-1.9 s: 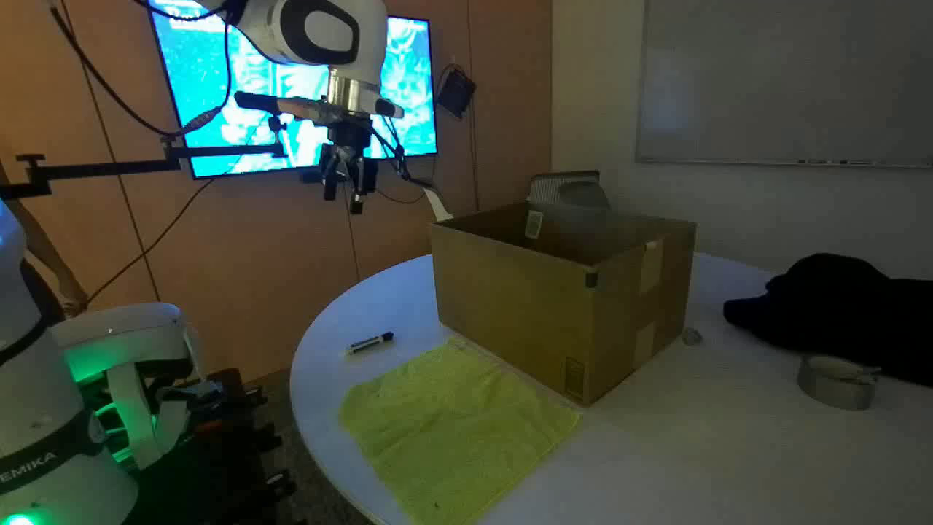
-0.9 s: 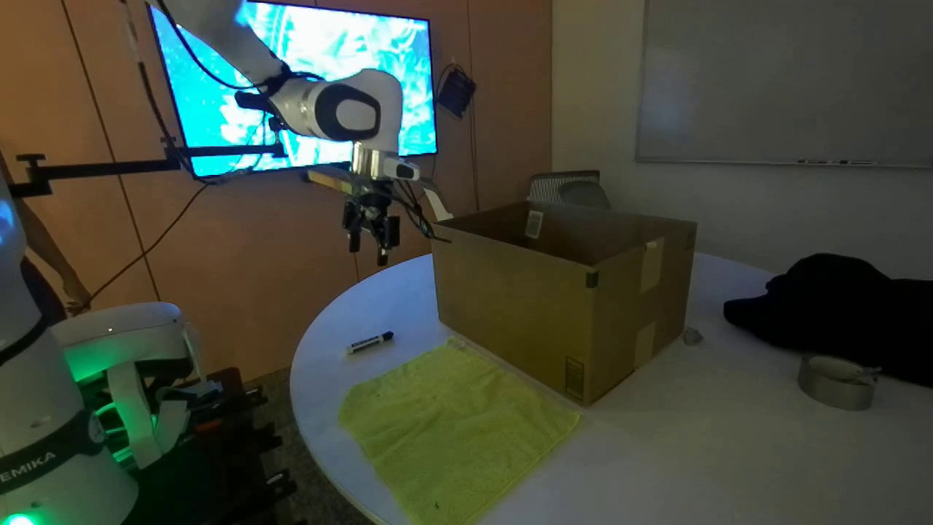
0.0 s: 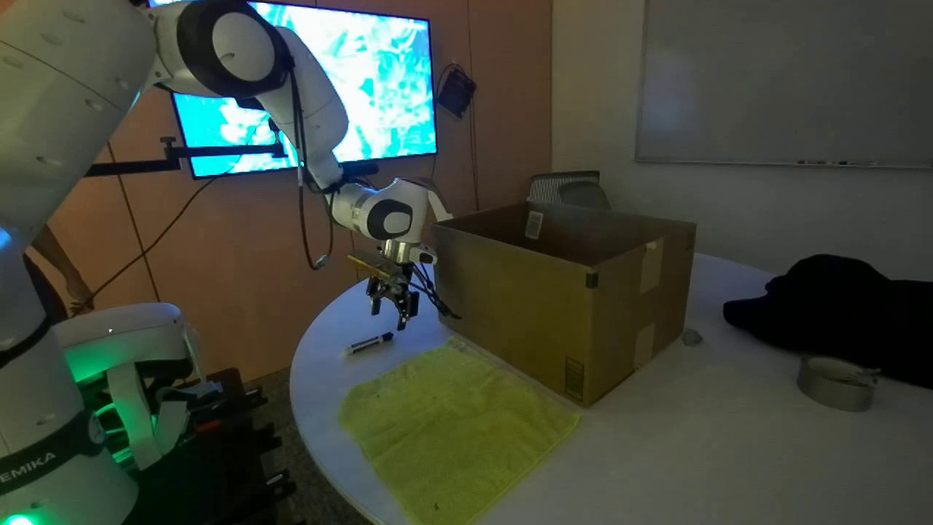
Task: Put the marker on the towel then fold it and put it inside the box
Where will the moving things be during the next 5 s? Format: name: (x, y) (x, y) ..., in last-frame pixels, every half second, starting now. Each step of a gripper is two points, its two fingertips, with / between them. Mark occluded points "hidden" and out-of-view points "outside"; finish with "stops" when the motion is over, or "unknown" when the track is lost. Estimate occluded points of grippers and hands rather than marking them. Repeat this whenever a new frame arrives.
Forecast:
black and white marker: (370, 343) (370, 343) (370, 343) (367, 340) (369, 338) (381, 336) (393, 335) (403, 343) (411, 363) (419, 382) (423, 405)
gripper: (401, 329)/(376, 315) (384, 326)/(360, 311) (372, 343)/(349, 327) (375, 355)/(353, 339) (370, 350)/(360, 343) (370, 346)/(369, 345) (387, 346)/(387, 346) (405, 350)/(405, 350) (413, 375)/(413, 375) (428, 397)/(428, 396) (429, 405)/(425, 396)

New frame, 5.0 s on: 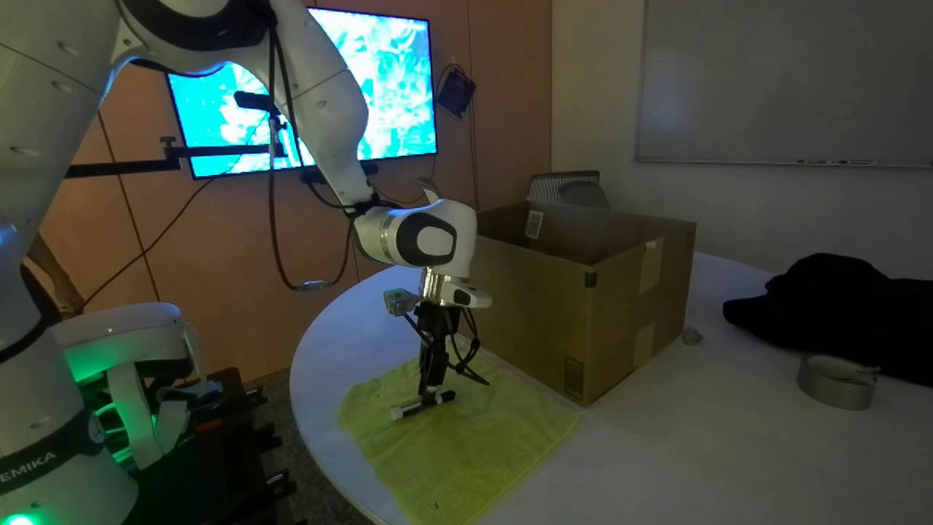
gripper: (429, 405)/(425, 396) (433, 376)/(424, 364) (425, 339)/(409, 326) (421, 356)/(401, 339) (423, 365)/(404, 346) (424, 369)/(405, 350) (418, 367)/(409, 359) (414, 366)/(414, 366) (426, 358)/(426, 358) (436, 358)/(436, 358) (439, 393)/(439, 392)

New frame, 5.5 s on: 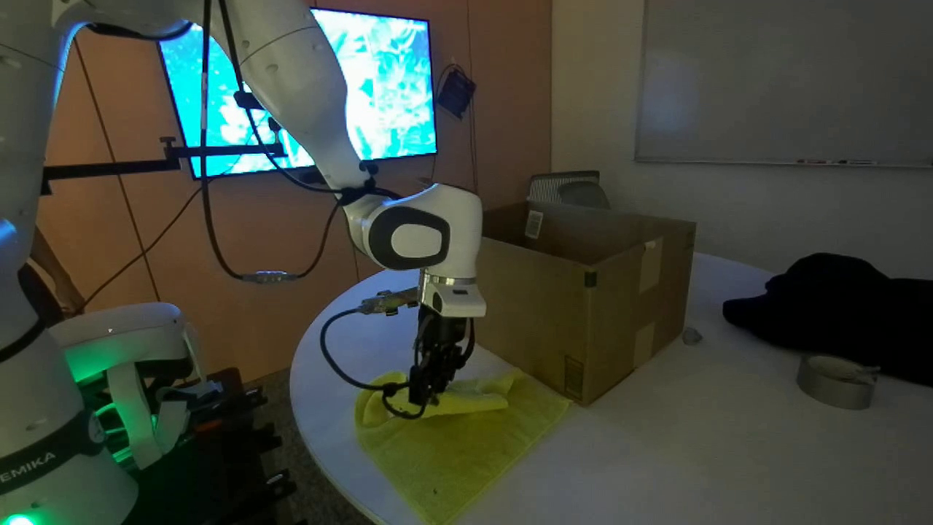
yellow towel: (455, 436) (455, 436) (455, 436) (455, 436) (455, 437) (455, 441) (453, 442) (450, 435) (456, 420) (462, 382) (437, 378)
gripper: (432, 412)/(434, 410) (443, 402)/(454, 382) (478, 440)/(472, 399) (497, 492)/(468, 444) (500, 517)/(464, 468) (492, 508)/(469, 479) (478, 483)/(477, 482) (478, 455)/(477, 454) (481, 412)/(480, 411) (460, 345)/(460, 345) (417, 355)/(416, 355)

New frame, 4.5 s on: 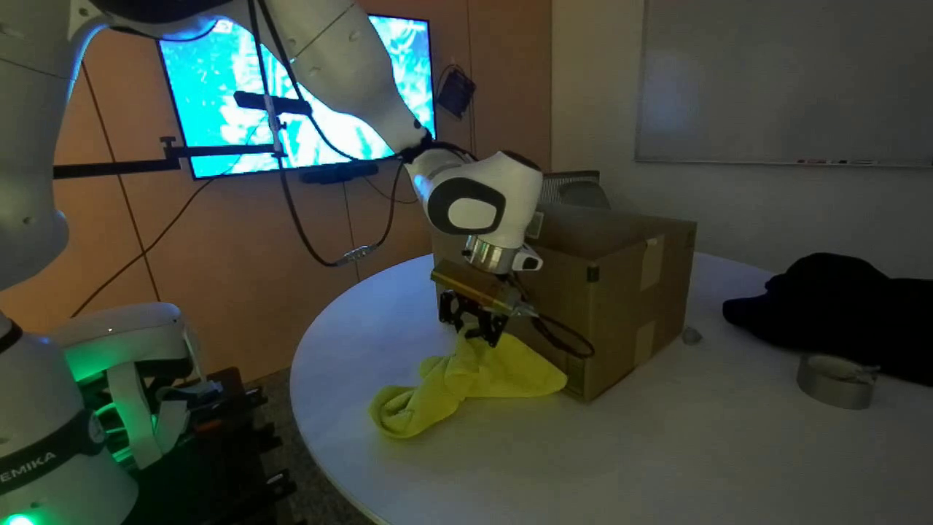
yellow towel: (464, 382) (439, 378) (436, 379) (438, 381) (439, 382) stops
gripper: (463, 347)/(463, 347) (418, 355)/(417, 354) (422, 361)/(406, 351) (433, 357)/(399, 338) (409, 352)/(380, 330) (381, 341)/(360, 318) (363, 361)/(350, 334) (370, 402)/(350, 376) (394, 426)/(365, 403) (412, 438)/(379, 417) (414, 441)/(395, 428)

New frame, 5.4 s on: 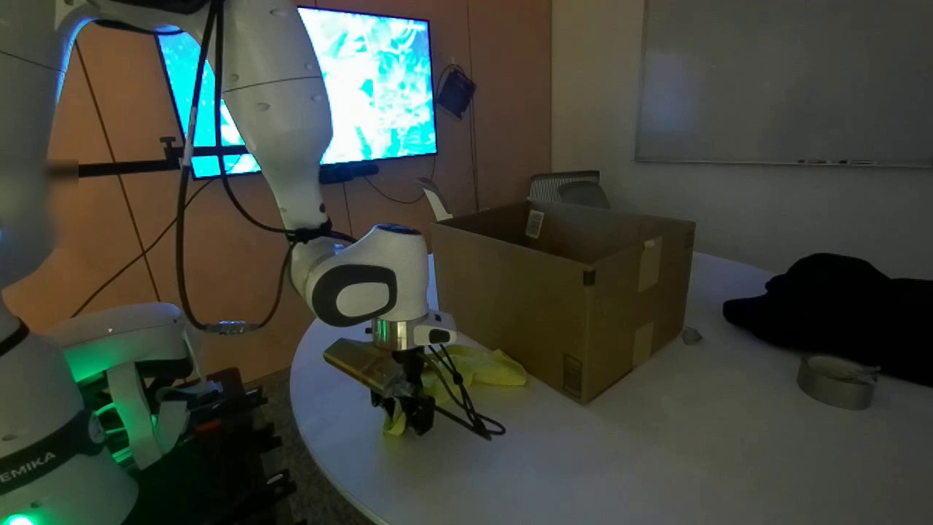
yellow towel: (449, 382) (451, 382) (453, 381) (458, 371) (457, 362) (457, 365) (454, 368) (446, 360) stops
gripper: (404, 435)/(400, 433) (393, 435)/(392, 434) (405, 409)/(404, 409) (428, 362)/(427, 362) (436, 334)/(435, 334) (422, 350)/(422, 350) (411, 361)/(411, 361) (402, 356)/(400, 355) (418, 350)/(394, 347) (433, 331)/(393, 327) (436, 324)/(398, 315)

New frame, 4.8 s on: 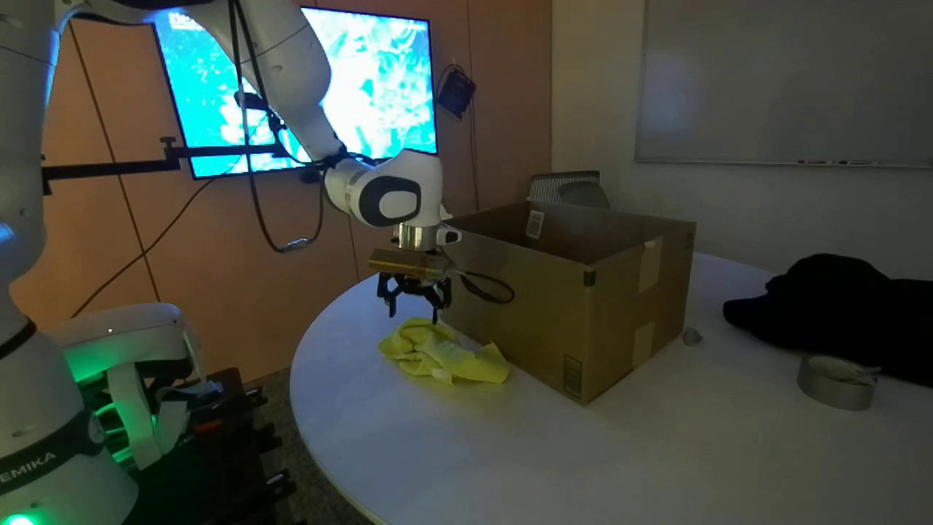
yellow towel: (442, 354) (442, 354) (442, 355) (442, 357) (442, 362) (441, 365) (441, 367) (444, 366) (457, 312) (472, 245) (500, 209)
gripper: (434, 322)/(395, 317) (435, 333)/(399, 321) (438, 345)/(402, 334) (450, 349)/(414, 340) (445, 368)/(408, 360) (444, 374)/(412, 365) (433, 377)/(420, 373) (426, 372)/(426, 372) (438, 320)/(438, 320) (465, 243)/(465, 243) (502, 203)/(502, 203)

